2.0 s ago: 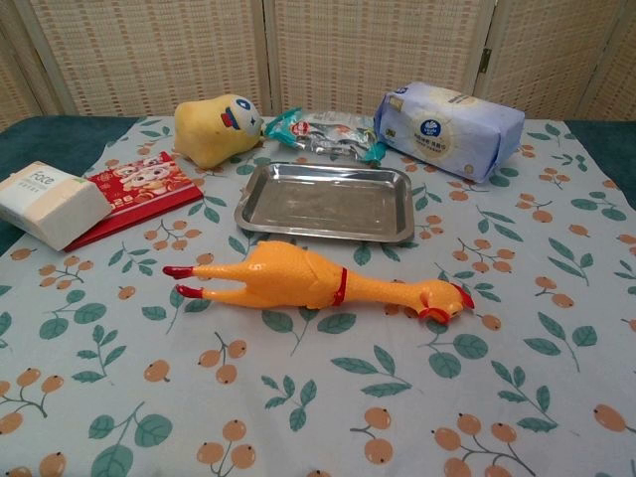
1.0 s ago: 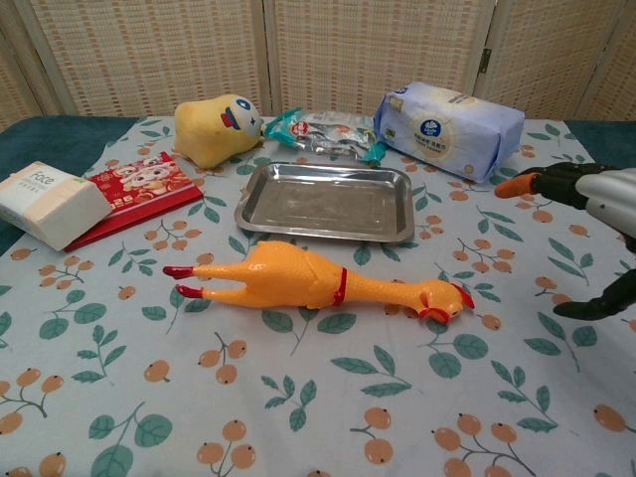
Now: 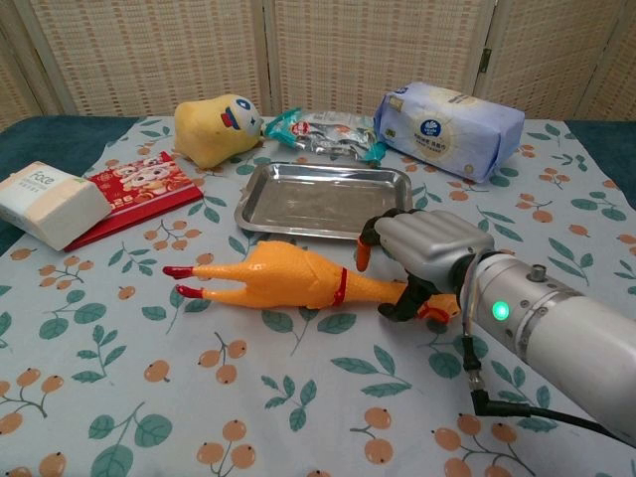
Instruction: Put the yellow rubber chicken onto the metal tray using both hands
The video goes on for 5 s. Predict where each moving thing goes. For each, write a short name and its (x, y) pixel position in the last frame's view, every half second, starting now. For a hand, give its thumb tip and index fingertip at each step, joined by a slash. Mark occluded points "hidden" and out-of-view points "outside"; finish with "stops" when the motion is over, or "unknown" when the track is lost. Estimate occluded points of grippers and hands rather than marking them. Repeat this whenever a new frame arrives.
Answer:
yellow rubber chicken: (316, 282) (315, 286) (304, 281) (279, 263) (255, 244) (241, 242) (239, 241) (240, 237) (242, 238) (243, 243) (243, 234)
left robot hand: outside outside outside outside (70, 278)/(135, 187) (138, 266)/(188, 177) (171, 269)/(208, 198) (188, 264)/(216, 202) (191, 268)/(215, 204) (195, 276)/(220, 204) (201, 256)/(239, 172)
right robot hand: (380, 309)/(362, 268) (368, 310)/(363, 282) (353, 297)/(353, 272) (327, 276)/(331, 252) (304, 260)/(310, 235) (291, 258)/(297, 232) (292, 254)/(297, 228) (295, 249)/(300, 223) stops

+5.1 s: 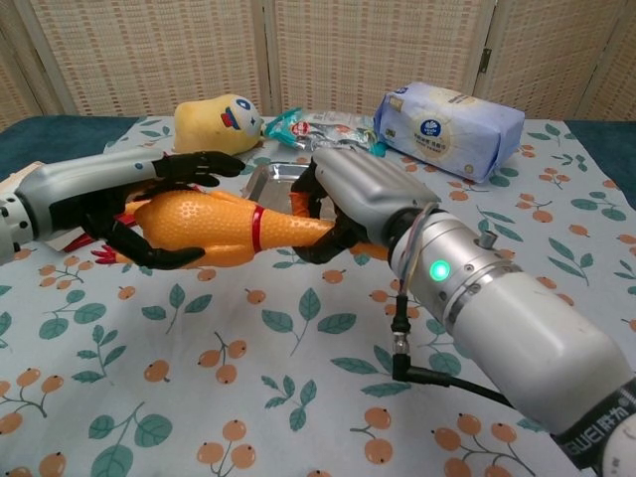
yellow rubber chicken: (242, 232) (244, 227) (245, 225) (250, 228) (270, 219) (317, 184) (339, 167) (332, 188) (333, 199) stops
left robot hand: (203, 252)/(242, 166) (207, 234)/(237, 192) (209, 231)/(239, 181) (204, 235)/(241, 143) (171, 185)/(199, 84) (127, 172)/(151, 77) (114, 193)/(139, 108) (120, 198)/(145, 119) (122, 199)/(149, 120) (102, 212)/(136, 131) outside
right robot hand: (296, 247)/(301, 221) (296, 245)/(303, 218) (296, 244)/(303, 217) (299, 245)/(305, 218) (317, 237)/(323, 210) (358, 201)/(363, 177) (376, 182)/(380, 161) (370, 205)/(361, 147) (372, 214)/(353, 131) (401, 197)/(372, 104) outside

